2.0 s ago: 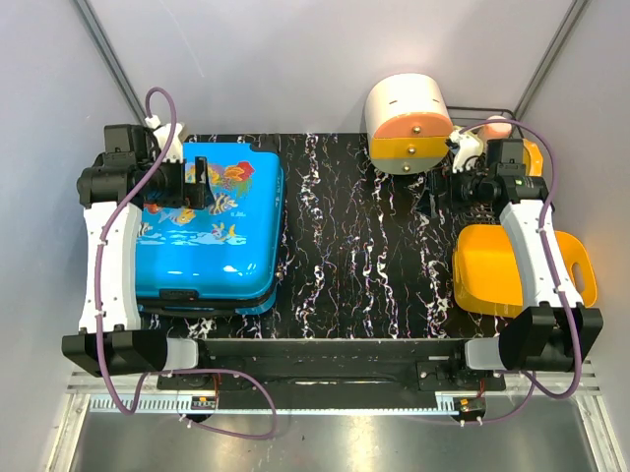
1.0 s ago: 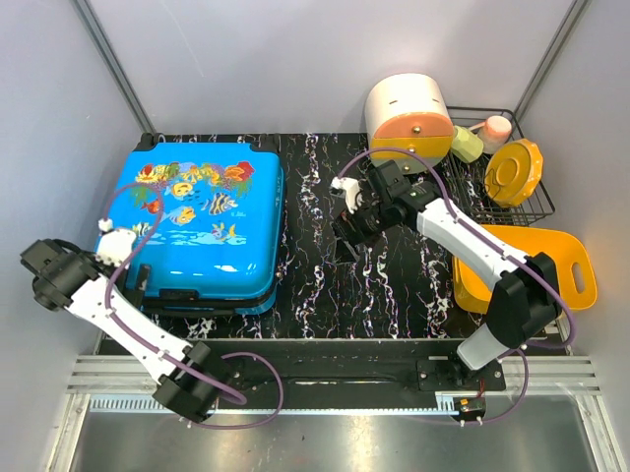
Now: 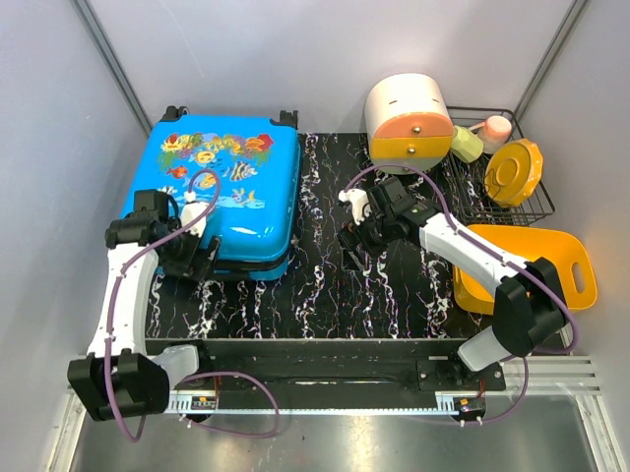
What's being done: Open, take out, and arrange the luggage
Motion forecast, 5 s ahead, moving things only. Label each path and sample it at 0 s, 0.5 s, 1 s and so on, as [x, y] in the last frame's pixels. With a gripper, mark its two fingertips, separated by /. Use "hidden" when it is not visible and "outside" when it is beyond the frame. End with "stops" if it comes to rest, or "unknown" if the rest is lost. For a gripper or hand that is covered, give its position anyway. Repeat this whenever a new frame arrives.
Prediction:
blue suitcase with fish print: [214, 196] [225, 195] [227, 195] [227, 195] [227, 195] [227, 195] [227, 195] [227, 195] [225, 194] stops
left gripper: [201, 280]/[217, 239] [224, 269]/[222, 229] [235, 255]/[217, 215] [238, 252]/[214, 210] [238, 252]/[214, 209] [238, 252]/[214, 210] [238, 252]/[214, 210] [234, 247]/[208, 203] [203, 225]/[179, 187] [165, 224]/[135, 187] [184, 246]/[158, 208]
right gripper: [345, 269]/[364, 268] [331, 253]/[352, 256] [323, 245]/[343, 250] [315, 243]/[333, 247] [312, 244]/[326, 248] [309, 240]/[319, 244] [309, 236]/[315, 240] [309, 238]/[312, 241] [307, 248]/[310, 250] [298, 252]/[301, 255] [301, 247]/[303, 249]

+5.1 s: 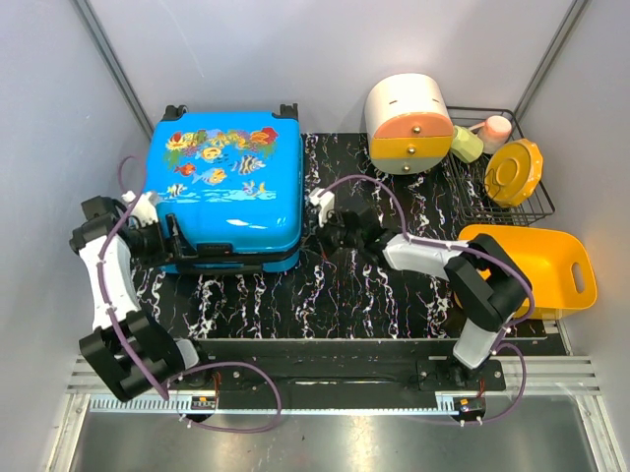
blue suitcase with fish print: [222, 192] [236, 183] [236, 183] [236, 183] [239, 182] [245, 182] [252, 183] [252, 183] [261, 182] [274, 180] [280, 184]
left gripper: [195, 254]/[171, 215] [231, 262]/[222, 228] [269, 264]/[260, 243] [278, 263]/[271, 245] [289, 258]/[283, 242] [296, 263]/[294, 246] [282, 277]/[287, 255] [213, 230]/[202, 201] [216, 235]/[198, 204] [243, 241]/[222, 209] [202, 137]/[169, 107]
right gripper: [302, 244]/[304, 247] [321, 228]/[323, 231] [322, 228]/[324, 231] [322, 227]/[324, 230] [320, 233]/[322, 236] [319, 240]/[321, 243] [321, 240]/[323, 242] [323, 237]/[325, 240] [318, 239]/[320, 242] [312, 243]/[314, 246] [317, 248]/[319, 251]

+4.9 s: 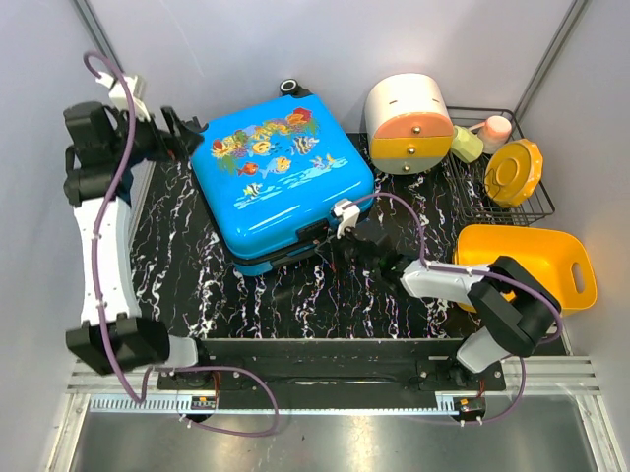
blue suitcase with fish print: [280, 183] [282, 188] [282, 188] [283, 188] [255, 190] stops
left gripper: [202, 139]/[169, 109] [201, 128]/[167, 92] [205, 123]/[175, 94] [210, 127]/[193, 114] [170, 170]/[163, 162] [170, 197]/[156, 172] [231, 239]/[224, 204] [279, 254]/[270, 196] [296, 238]/[277, 183] [264, 212]/[251, 166] [235, 201]/[245, 166]
right gripper: [316, 248]/[318, 251] [327, 253]/[329, 256] [327, 253]/[329, 256] [326, 252]/[328, 255] [324, 224]/[326, 227] [331, 206]/[333, 209] [332, 204]/[334, 207] [332, 209]/[334, 212] [332, 219]/[334, 222] [329, 228]/[331, 231] [327, 230]/[329, 233]

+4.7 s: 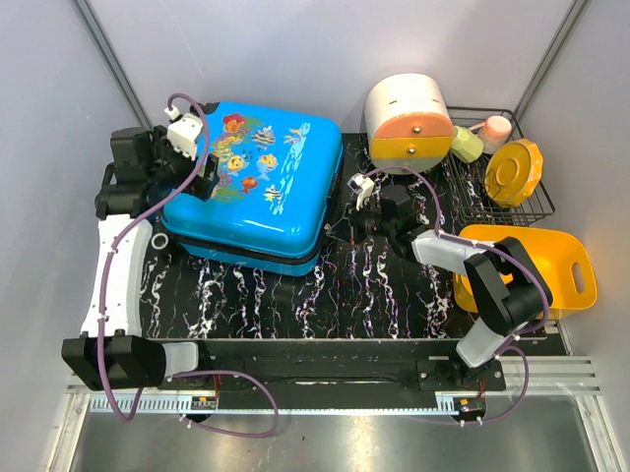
left gripper: [212, 193]/[214, 157] [256, 208]/[272, 173] [255, 241]/[261, 213] [258, 267]/[256, 245] [265, 267]/[261, 244] [267, 267]/[262, 244] [270, 266]/[264, 244] [285, 265]/[284, 245] [263, 245]/[269, 217] [201, 207]/[205, 172] [161, 211]/[166, 177]
right gripper: [327, 230]/[329, 233] [327, 230]/[329, 233] [327, 225]/[329, 228] [330, 220]/[332, 223] [333, 218]/[335, 221] [332, 218]/[334, 221] [336, 223]/[337, 226] [334, 233]/[336, 236] [334, 237]/[336, 240] [336, 236]/[338, 239] [337, 232]/[339, 235]

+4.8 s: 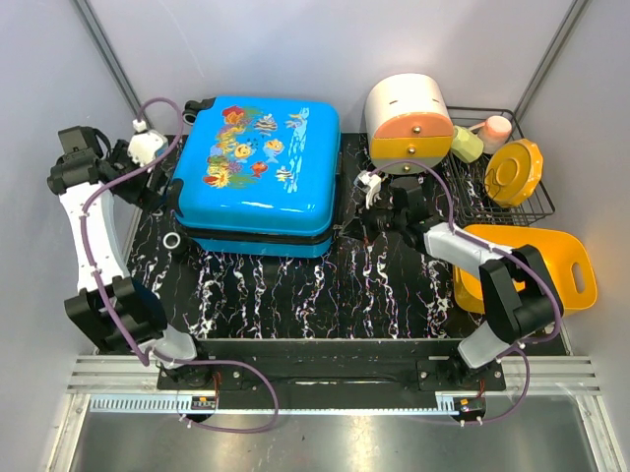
blue suitcase with fish print: [256, 176] [260, 177] [263, 178] [261, 177] [260, 173] [274, 170] [277, 174] [280, 178] [261, 178] [225, 175] [232, 175]
left gripper: [157, 208]/[162, 173] [168, 217]/[175, 186] [179, 226]/[187, 198] [191, 239]/[202, 213] [221, 258]/[235, 230] [257, 258]/[268, 225] [228, 232]/[240, 200] [198, 206]/[210, 175] [179, 211]/[185, 178] [171, 242]/[164, 205] [183, 241]/[166, 206]
right gripper: [339, 230]/[341, 233] [334, 236]/[336, 239] [330, 242]/[332, 245] [314, 233]/[316, 236] [299, 233]/[301, 236] [292, 250]/[294, 253] [305, 253]/[307, 256] [319, 255]/[321, 258] [320, 237]/[322, 240] [312, 204]/[314, 207] [316, 218]/[318, 221]

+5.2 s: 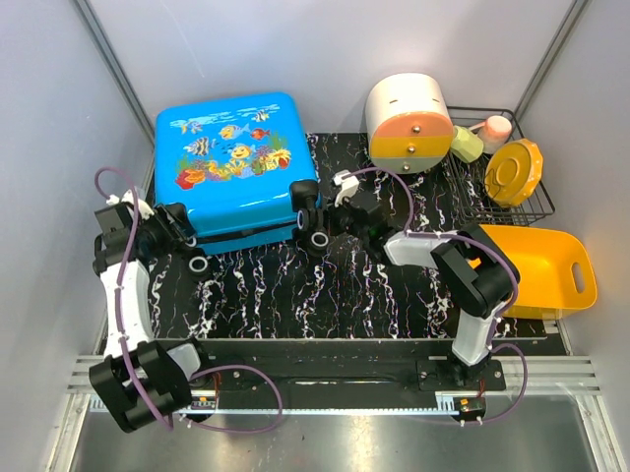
blue suitcase with fish print: [235, 175] [239, 172] [242, 170] [244, 171] [262, 182] [275, 185] [277, 184] [277, 183] [268, 175] [263, 170] [263, 170]
left gripper: [188, 238]/[167, 206] [193, 232]/[171, 205] [200, 229]/[175, 205] [211, 236]/[184, 209] [249, 255]/[224, 223] [240, 219]/[212, 184] [215, 178]/[185, 146] [201, 154]/[171, 127] [193, 187]/[162, 162] [202, 221]/[171, 195] [210, 226]/[180, 199]
right gripper: [317, 220]/[319, 223] [316, 222]/[318, 224] [304, 223]/[306, 226] [271, 231]/[273, 234] [279, 246]/[281, 249] [304, 250]/[306, 253] [310, 248]/[312, 251] [309, 247]/[311, 250] [297, 235]/[299, 238] [279, 233]/[281, 236] [285, 232]/[293, 239]

